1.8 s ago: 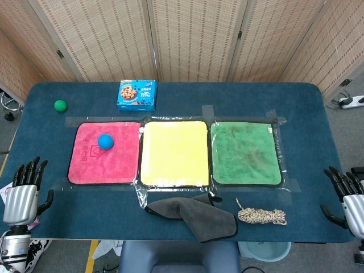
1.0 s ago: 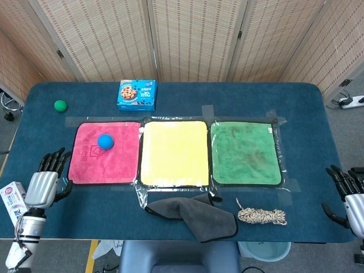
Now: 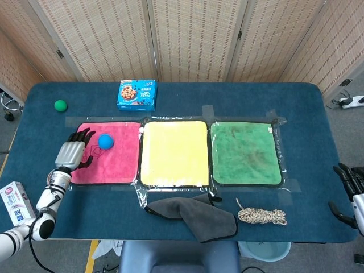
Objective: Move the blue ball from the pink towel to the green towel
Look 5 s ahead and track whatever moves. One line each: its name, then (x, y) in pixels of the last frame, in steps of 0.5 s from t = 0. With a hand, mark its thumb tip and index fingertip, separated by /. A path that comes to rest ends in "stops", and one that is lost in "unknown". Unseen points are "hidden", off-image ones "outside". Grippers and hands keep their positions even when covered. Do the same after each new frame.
blue ball: (105, 142) (105, 142) (105, 142) (111, 141) (122, 144) (128, 145) (128, 145) (134, 146) (154, 155) (166, 161) (166, 161)
left robot hand: (91, 156)/(94, 132) (89, 148)/(94, 122) (92, 146)/(98, 119) (102, 144)/(110, 117) (117, 146)/(128, 119) (119, 146)/(131, 120) (110, 146)/(118, 119) (125, 147)/(136, 119) (135, 152)/(146, 127) (143, 160)/(155, 136) (132, 160)/(142, 135)
right robot hand: (330, 202)/(333, 167) (330, 203)/(333, 167) (329, 201)/(333, 166) (331, 202)/(334, 167) (334, 203)/(339, 167) (334, 203)/(340, 167) (334, 202)/(340, 167) (337, 204)/(343, 168) (337, 205)/(344, 169) (334, 206)/(338, 170) (309, 202)/(304, 168)

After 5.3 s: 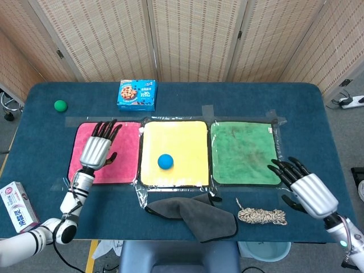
left robot hand: (115, 153)/(121, 125) (95, 153)/(97, 123) (84, 157)/(84, 126) (79, 158)/(77, 127) (75, 159)/(72, 129) (72, 160)/(69, 130) (72, 159)/(69, 129) (74, 159)/(71, 129) (77, 159)/(74, 128) stops
right robot hand: (283, 196)/(268, 166) (228, 185)/(208, 168) (185, 180)/(170, 173) (173, 176)/(159, 172) (166, 173)/(154, 171) (166, 172)/(155, 169) (177, 169)/(168, 165) (192, 166)/(184, 161) (206, 164)/(197, 159) (204, 166)/(192, 159) (214, 170)/(204, 165)

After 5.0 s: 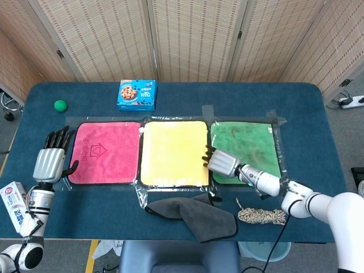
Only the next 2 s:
blue ball: hidden (227, 162) (238, 160) (241, 159) (241, 159)
left robot hand: (77, 161)/(75, 130) (80, 160)/(77, 130) (81, 160)/(78, 129) (78, 160)/(75, 130) (69, 162)/(66, 131)
right robot hand: (214, 170)/(204, 165) (227, 173)/(217, 168) (240, 170)/(231, 164) (260, 170)/(250, 158) (298, 172)/(287, 149)

